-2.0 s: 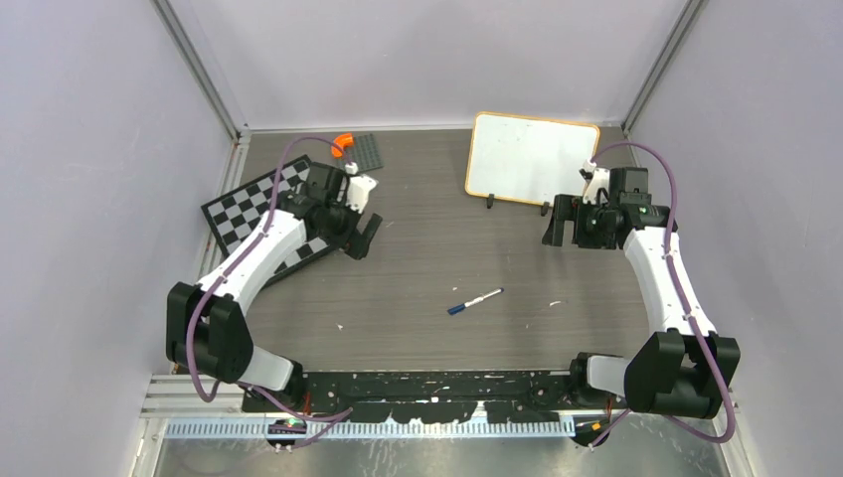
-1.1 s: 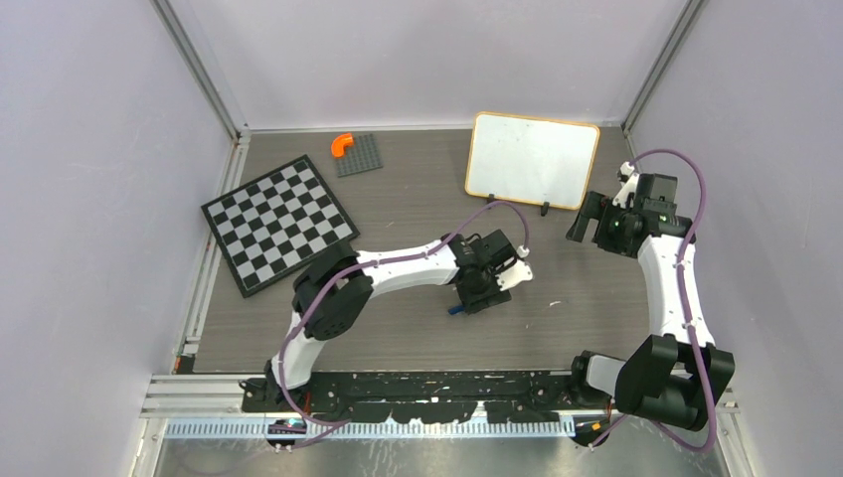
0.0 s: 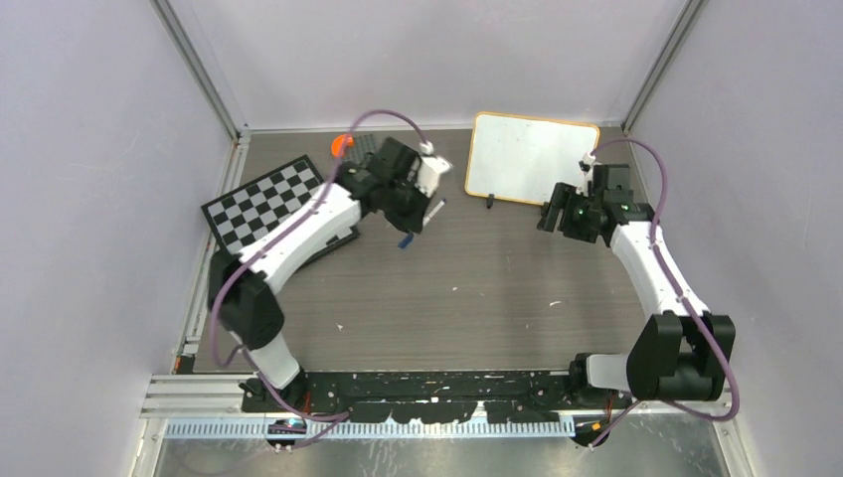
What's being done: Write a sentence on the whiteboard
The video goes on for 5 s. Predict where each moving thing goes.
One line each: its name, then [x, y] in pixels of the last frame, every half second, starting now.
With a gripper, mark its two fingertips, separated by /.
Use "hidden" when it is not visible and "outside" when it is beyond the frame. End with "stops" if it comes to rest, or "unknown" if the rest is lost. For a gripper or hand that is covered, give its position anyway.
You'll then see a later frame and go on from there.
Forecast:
white marker pen: [424, 221] [398, 211] [387, 201] [385, 199] [385, 199] [383, 199] [379, 198] [363, 190] stops
blue marker cap: [406, 241] [385, 235] [376, 226] [374, 224] [374, 225] [373, 224] [369, 223] [355, 217] stops
yellow-framed whiteboard: [532, 159] [532, 159] [532, 159] [532, 159] [532, 160] [532, 167] [506, 195] [478, 226] [474, 238] stops
robot's left gripper: [420, 230]/[421, 231] [393, 218]/[395, 219] [383, 209]/[385, 209] [381, 207]/[382, 208] [381, 208]/[382, 209] [379, 207]/[381, 207] [374, 205]/[375, 205] [359, 197]/[361, 197] stops
robot's right gripper: [539, 226]/[565, 233] [518, 215]/[535, 218] [488, 201]/[504, 203] [487, 202]/[499, 203] [489, 200]/[496, 201] [491, 211]/[496, 211] [471, 249]/[476, 248] [461, 286]/[466, 284] [457, 296]/[473, 285] [510, 265]/[527, 260] [506, 270]/[519, 264]

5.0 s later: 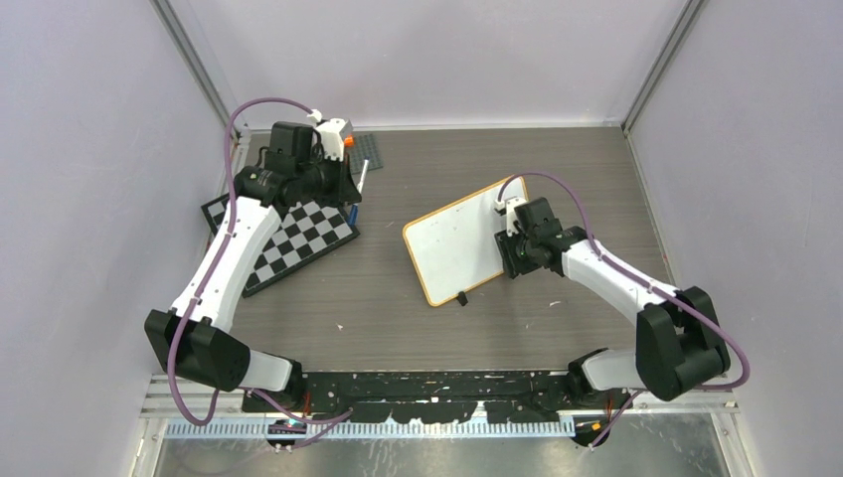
white marker pen: [361, 190] [361, 190] [362, 190] [362, 191] [362, 191] [361, 186] [365, 186] [376, 192] [408, 231] [425, 256] [428, 258]
blue marker cap: [353, 215] [353, 215] [354, 216] [354, 217] [354, 217] [354, 212] [357, 212] [364, 218] [387, 250] [401, 268] hidden
yellow-framed whiteboard: [474, 241] [472, 241] [470, 241] [470, 241] [463, 244] [440, 259] [431, 267] stops
robot's left gripper: [357, 196]/[358, 197] [357, 197]/[359, 197] [359, 197]/[360, 198] [359, 198]/[360, 198] [359, 198]/[360, 198] [359, 192]/[360, 192] [357, 191]/[358, 191] [366, 195]/[368, 196] [407, 241]/[408, 242] [421, 258]/[422, 260] [425, 263]/[425, 265]
robot's right gripper: [506, 269]/[520, 263] [506, 273]/[511, 271] [505, 283]/[515, 277] [502, 270]/[511, 266] [496, 277]/[501, 274] [478, 289]/[483, 286] [471, 304]/[480, 299] [463, 291]/[482, 277] [453, 238]/[472, 225] [442, 248]/[452, 243] [442, 249]/[443, 248]

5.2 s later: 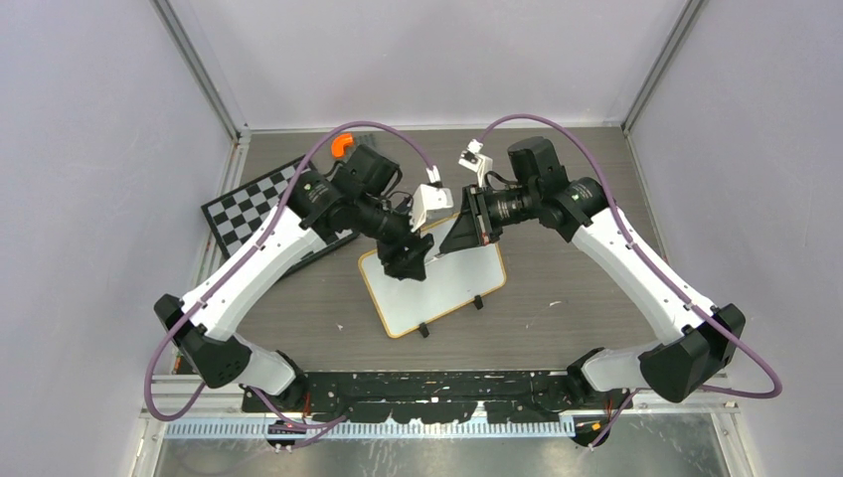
white marker pen: [429, 258] [436, 252] [439, 245] [440, 246] [443, 250] [447, 257] [447, 259] [456, 248] [480, 229] [500, 244] [505, 261]
robot's left gripper: [421, 250]/[425, 275] [406, 252]/[411, 278] [413, 267]/[414, 271] [417, 266]/[417, 271] [420, 272]/[420, 276] [421, 275]/[421, 279] [422, 279]/[422, 283] [424, 269]/[424, 274] [380, 239]/[382, 242] [351, 213]/[355, 215] [323, 273]/[327, 275]
robot's right gripper: [443, 248]/[444, 247] [446, 241]/[447, 241] [445, 238]/[448, 237] [445, 252]/[448, 250] [442, 264]/[446, 261] [441, 271]/[444, 269] [443, 272]/[445, 271] [450, 265]/[452, 263] [487, 238]/[489, 237] [504, 253]/[507, 251] [509, 272]/[512, 271]

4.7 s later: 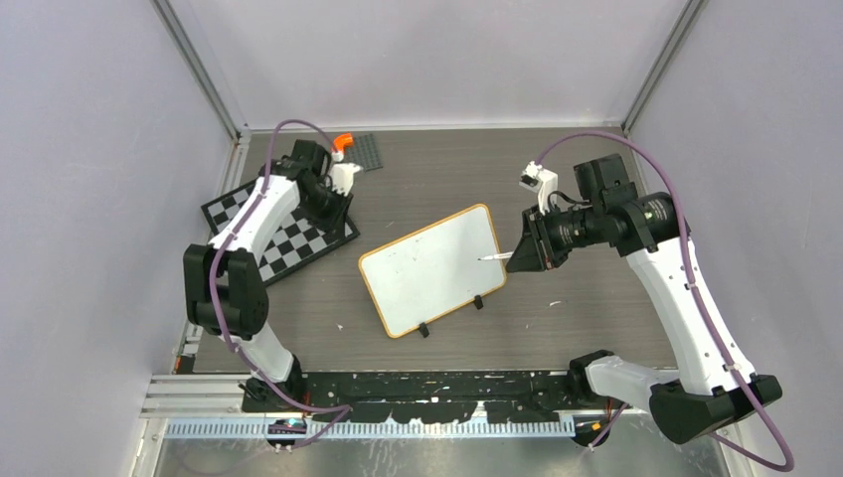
white marker pen: [504, 256] [506, 265] [508, 270] [503, 273] [490, 268] [481, 264] [481, 266] [481, 271] [470, 272] [436, 268] [419, 267]
robot's left gripper: [338, 236]/[342, 237] [322, 283]/[325, 285] [316, 297]/[327, 304] [310, 275]/[333, 291] [347, 232]/[361, 244] [394, 237]/[401, 242] [416, 249]/[417, 250] [424, 257]/[425, 257] [398, 250]/[406, 253] [370, 260]/[376, 262] [373, 261]/[377, 262]
robot's right gripper: [509, 267]/[511, 265] [510, 276]/[512, 274] [511, 282]/[513, 279] [507, 288]/[509, 285] [486, 280]/[489, 277] [485, 274]/[487, 271] [486, 277]/[489, 274] [486, 283]/[488, 280] [473, 281]/[475, 278] [435, 273]/[437, 269] [419, 276]/[421, 271]

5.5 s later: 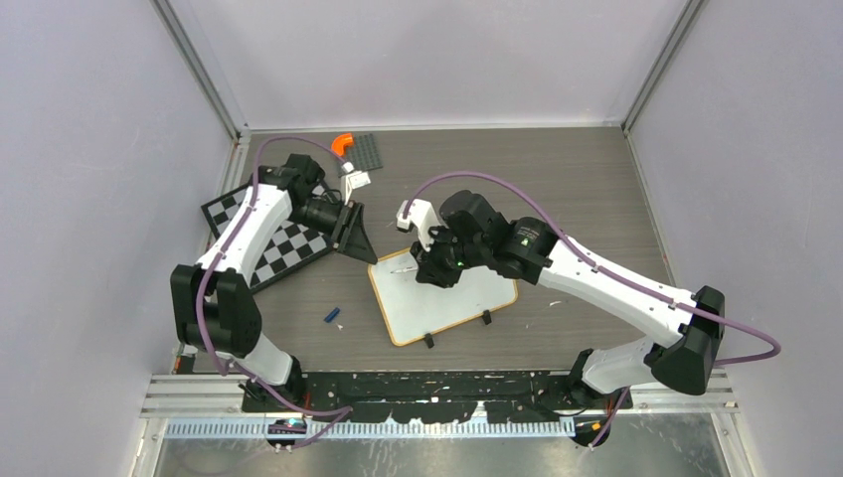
white marker pen: [415, 269] [407, 271] [407, 271] [407, 271] [416, 276] [416, 265] [424, 271] [425, 272] [425, 267] [426, 264] [439, 275]
robot's right gripper: [418, 278]/[420, 273] [409, 280]/[411, 276] [408, 282]/[410, 277] [409, 280]/[411, 275] [419, 289]/[421, 285] [417, 273]/[419, 268] [423, 281]/[425, 276] [427, 286]/[429, 282] [427, 275]/[429, 271] [429, 274]/[431, 269] [442, 286]/[444, 282]

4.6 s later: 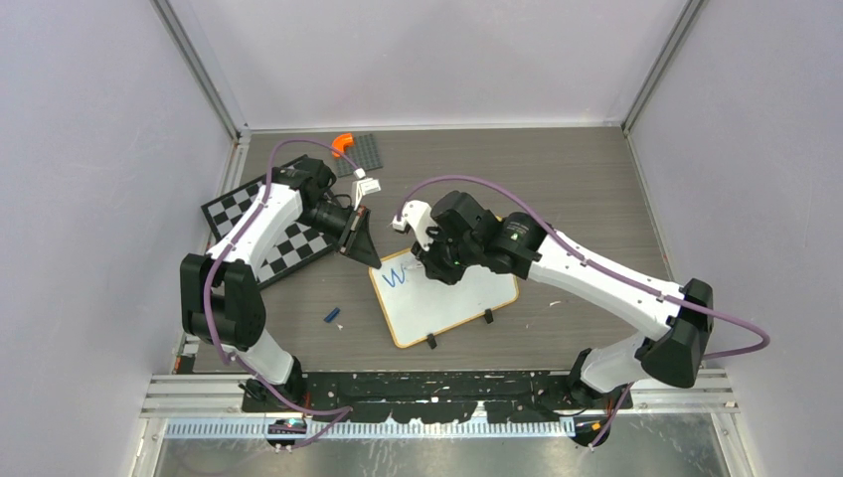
white marker pen: [427, 264] [440, 276] [436, 272] [432, 267] [431, 267] [434, 271] [438, 267] [440, 263] [445, 266] stops
robot's right gripper: [429, 274]/[432, 269] [442, 286]/[444, 282] [437, 283]/[440, 278] [436, 275]/[439, 271] [431, 274]/[433, 270] [434, 279]/[436, 275] [438, 276]/[440, 272] [438, 270]/[440, 266] [443, 278]/[445, 274] [445, 270]/[447, 265] [445, 268]/[448, 264]

